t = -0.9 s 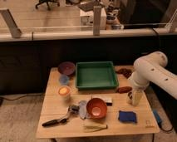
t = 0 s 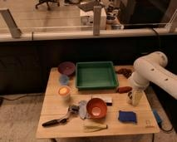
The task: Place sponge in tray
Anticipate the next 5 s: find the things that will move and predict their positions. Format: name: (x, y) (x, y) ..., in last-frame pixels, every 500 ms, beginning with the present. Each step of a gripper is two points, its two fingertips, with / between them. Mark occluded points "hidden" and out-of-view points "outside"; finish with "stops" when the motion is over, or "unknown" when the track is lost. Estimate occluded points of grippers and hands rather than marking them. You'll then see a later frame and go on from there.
robot's right gripper: (135, 102)/(130, 82) (135, 102)/(130, 82) (134, 108)/(128, 88) (134, 112)/(127, 91) (134, 117)/(126, 96) (133, 121)/(124, 100) (132, 123)/(123, 103) (131, 124)/(122, 105) (130, 125)/(121, 106) (129, 126)/(121, 108) (129, 125)/(122, 110)

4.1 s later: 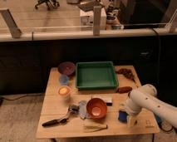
blue sponge: (127, 117) (127, 116) (126, 115) (125, 115) (124, 114) (123, 113) (122, 113) (121, 112) (120, 111) (119, 110) (118, 110)
robot's right gripper: (130, 126)/(121, 106) (129, 126)/(121, 108) (128, 125)/(122, 110) (126, 123)/(122, 113) (125, 119)/(123, 115) (126, 119)/(124, 114) (126, 116)/(124, 112) (125, 114)/(123, 111) (124, 113)/(122, 110) (122, 112)/(120, 108) (119, 110)/(118, 108)

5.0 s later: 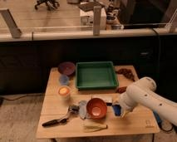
blue sponge: (118, 110) (116, 110) (113, 111) (110, 112) (108, 112) (105, 113) (103, 114) (100, 115) (97, 115) (95, 116) (92, 117)
robot's right gripper: (119, 110)/(118, 108) (114, 110)/(113, 108) (109, 110)/(107, 109) (104, 111)/(102, 109) (101, 112)/(97, 108) (99, 113)/(93, 107) (98, 116)/(90, 108) (97, 117)/(89, 110) (96, 118)/(89, 111) (95, 118)/(90, 113) (95, 118)/(90, 113)

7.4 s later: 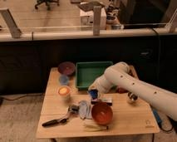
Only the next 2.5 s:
blue sponge: (94, 94) (94, 93) (94, 90) (93, 80) (90, 77) (89, 77)
robot's right gripper: (94, 94)/(94, 93) (94, 93)/(93, 92) (95, 89)/(94, 88) (93, 78)/(92, 77) (90, 77)/(89, 76) (89, 77)/(89, 77)

